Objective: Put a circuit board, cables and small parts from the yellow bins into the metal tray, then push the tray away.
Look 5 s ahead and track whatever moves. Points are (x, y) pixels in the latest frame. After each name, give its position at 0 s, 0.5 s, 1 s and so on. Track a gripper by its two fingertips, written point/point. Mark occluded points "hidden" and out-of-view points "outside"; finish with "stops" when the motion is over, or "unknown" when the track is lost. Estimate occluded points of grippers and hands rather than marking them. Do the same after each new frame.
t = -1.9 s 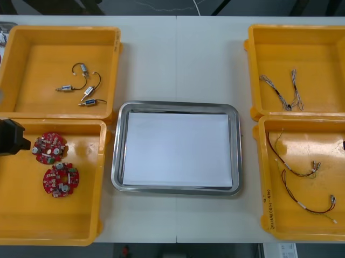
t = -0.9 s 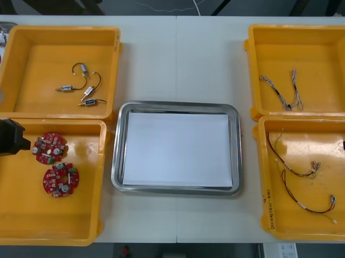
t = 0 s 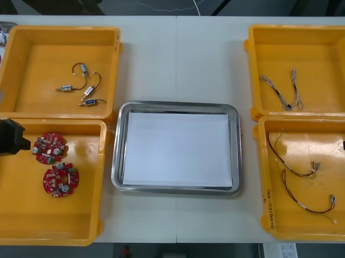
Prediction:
robot's left gripper: (27, 147)/(6, 150) (27, 147)/(6, 150) (27, 147)/(6, 150) (27, 147)/(6, 150) (27, 147)/(6, 150) (27, 153)/(6, 156) (37, 143)/(17, 147) (56, 141)/(39, 144) (67, 148)/(51, 150) (69, 151)/(52, 153) (64, 150)/(59, 151)
robot's right gripper: (344, 147)/outside (344, 147)/outside (344, 147)/outside (344, 147)/outside (344, 147)/outside outside outside (332, 173)/outside (322, 190)/(337, 181) (307, 204)/(320, 194) (307, 215)/(319, 204)

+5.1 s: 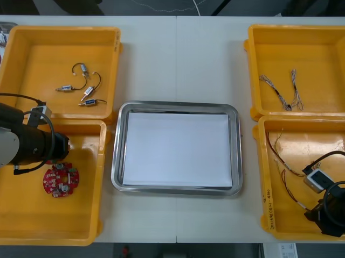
round red circuit board: (51, 149) (50, 150) (29, 148) (42, 143) (80, 142) (108, 147) (134, 154) (146, 161) hidden (146, 166) (146, 166)
red, black and yellow cable: (307, 203) (307, 203) (307, 203) (307, 203) (307, 203) (312, 201) (317, 199) (332, 187) (339, 165) (341, 155) (342, 143)
robot's left gripper: (64, 150)/(59, 151) (63, 152)/(58, 153) (42, 149)/(36, 149) (48, 148)/(41, 148) (86, 152)/(80, 150) (127, 159)/(122, 155) (154, 166)/(149, 163) (156, 173)/(151, 170) (159, 177)/(148, 170) (162, 177)/(147, 167) (144, 150)/(127, 142)
robot's right gripper: (305, 214)/(317, 203) (302, 213)/(313, 201) (300, 211)/(311, 199) (297, 209)/(308, 197) (298, 207)/(309, 195) (302, 208)/(311, 197) (307, 204)/(308, 204) (333, 193)/(333, 193) outside outside outside

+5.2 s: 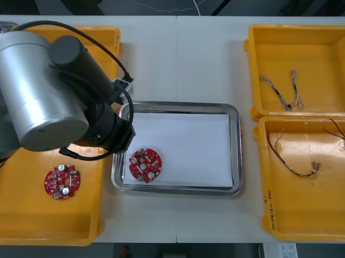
red, black and yellow cable: (343, 137) (338, 137) (315, 138) (265, 139) (222, 143) (205, 155) (199, 162) (197, 166) stops
robot's left gripper: (127, 144)/(109, 136) (97, 110)/(77, 106) (70, 90)/(50, 92) (56, 76)/(36, 80) (61, 69)/(46, 80) (70, 76)/(58, 88) (71, 82)/(61, 95) (75, 86)/(65, 98) (72, 90)/(69, 94) (72, 90)/(69, 94) (68, 88)/(64, 92)
robot's right gripper: outside outside (322, 145)/(322, 144) (264, 140)/(264, 140) (223, 145)/(223, 144) (206, 157)/(206, 157) (207, 168)/(207, 168) (206, 170)/(207, 169) (206, 178)/(207, 160) (214, 166)/(216, 147) (231, 151)/(234, 130)

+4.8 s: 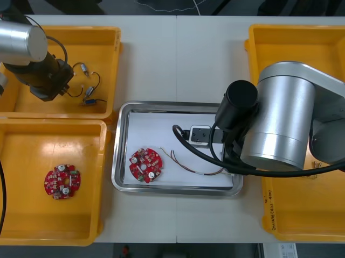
small solenoid with black wire: (66, 88) (69, 81) (87, 78) (120, 99) (140, 116) (143, 123) (142, 128) (143, 131) stops
robot's left gripper: (67, 89)/(64, 93) (70, 83)/(66, 87) (89, 77)/(83, 81) (123, 98)/(117, 100) (147, 116)/(141, 117) (147, 122)/(141, 124) (146, 127)/(140, 129) (150, 126)/(134, 131) (150, 122)/(133, 127) (138, 107)/(120, 113) (102, 86)/(84, 94)
robot's right gripper: (231, 160)/(233, 140) (233, 133)/(239, 113) (263, 107)/(274, 89) (298, 83)/(316, 70) (316, 77)/(335, 69) (324, 66)/(343, 60) (312, 60)/(331, 56) (301, 69)/(318, 67) (292, 86)/(308, 84) (289, 97)/(304, 96) (291, 98)/(306, 99)

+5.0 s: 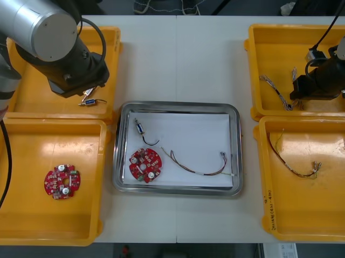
grey wire bundle: (295, 91) (295, 91) (295, 91) (296, 91) (304, 89) (312, 75) (293, 55) (257, 63) (221, 88) (200, 113) (198, 122)
small solenoid with black wire: hidden hidden hidden (82, 69) (82, 69) hidden hidden hidden (79, 75) (70, 74) (70, 77)
robot's left gripper: (102, 86)/(84, 94) (85, 76)/(67, 83) (80, 68)/(64, 76) (87, 66)/(72, 72) (95, 68)/(81, 75) (95, 69)/(81, 75) (94, 66)/(81, 72) (90, 69)/(86, 70) (86, 75)/(82, 77) (74, 74)/(70, 76) (77, 78)/(72, 79)
robot's right gripper: (291, 98)/(306, 99) (289, 98)/(304, 98) (287, 96)/(302, 95) (294, 96)/(295, 96) (303, 94)/(304, 94) (318, 80)/(318, 80) (300, 53)/(300, 53) (256, 64)/(257, 64) (222, 92)/(222, 92) (202, 112)/(202, 112) (199, 133)/(199, 132)

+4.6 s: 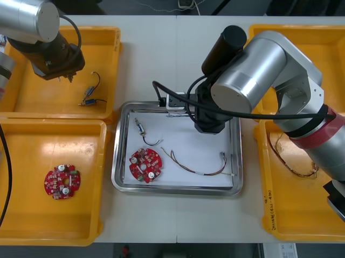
grey wire bundle: (196, 118) (198, 123) (200, 128) stops
small solenoid with black wire: (68, 74) (71, 78) (73, 83) (74, 85) (75, 85) (81, 88) (104, 99) (136, 113) (149, 125) (153, 130) (153, 132)
robot's left gripper: (74, 74)/(69, 76) (78, 80)/(72, 82) (82, 85)/(77, 86) (82, 86)/(77, 87) (82, 86)/(77, 87) (87, 85)/(81, 86) (110, 96)/(105, 97) (145, 113)/(140, 113) (159, 124)/(154, 124) (162, 128)/(151, 128) (164, 129)/(147, 127)
robot's right gripper: (199, 117)/(199, 117) (199, 133)/(199, 133) (203, 130)/(203, 128) (206, 140)/(205, 123) (218, 134)/(217, 116) (243, 115)/(249, 95) (289, 115)/(303, 102) (335, 119)/outside outside outside (344, 154)/outside

